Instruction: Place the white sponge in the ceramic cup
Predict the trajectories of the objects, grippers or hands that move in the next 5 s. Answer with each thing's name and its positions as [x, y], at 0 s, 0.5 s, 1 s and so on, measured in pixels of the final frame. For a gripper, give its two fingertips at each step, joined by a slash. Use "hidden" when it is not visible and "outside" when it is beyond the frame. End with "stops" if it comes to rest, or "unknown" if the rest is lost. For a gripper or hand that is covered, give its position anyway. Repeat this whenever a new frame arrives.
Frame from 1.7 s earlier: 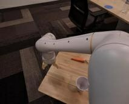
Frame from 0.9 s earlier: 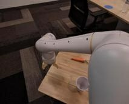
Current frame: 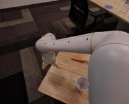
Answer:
robot's right gripper: [45, 68]/[58, 67] [45, 68]/[58, 67] [45, 68]/[58, 67] [45, 68]/[58, 67] [45, 68]/[58, 67] [45, 68]/[58, 67] [53, 66]/[65, 65] [67, 64]/[78, 64] [74, 65]/[86, 65] [77, 65]/[89, 65] [87, 72]/[98, 67]

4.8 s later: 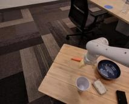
white sponge: [100, 87] [100, 87] [100, 87] [100, 87] [100, 87] [100, 87] [100, 87] [100, 87] [99, 84] [97, 76] [90, 74]
robot's right gripper: [82, 68]/[93, 66] [92, 76]/[101, 69] [92, 78]/[101, 71] [95, 87]/[105, 79] [95, 88]/[105, 81] [97, 89]/[106, 82] [93, 87]/[101, 80] [93, 84]/[97, 79] [94, 77]/[95, 76] [89, 68]/[90, 68] [81, 70]/[82, 69]

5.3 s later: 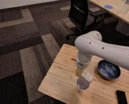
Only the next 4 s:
white sponge: [86, 75] [85, 76] [85, 77] [86, 79] [86, 81] [86, 82] stops
robot's right gripper: [79, 71]/[79, 70] [77, 72]/[77, 72] [77, 73]/[77, 72] [78, 74]/[79, 73] [79, 76]/[79, 75] [78, 78]/[79, 77] [78, 79]/[79, 77] [78, 79]/[79, 78] [78, 84]/[79, 73]

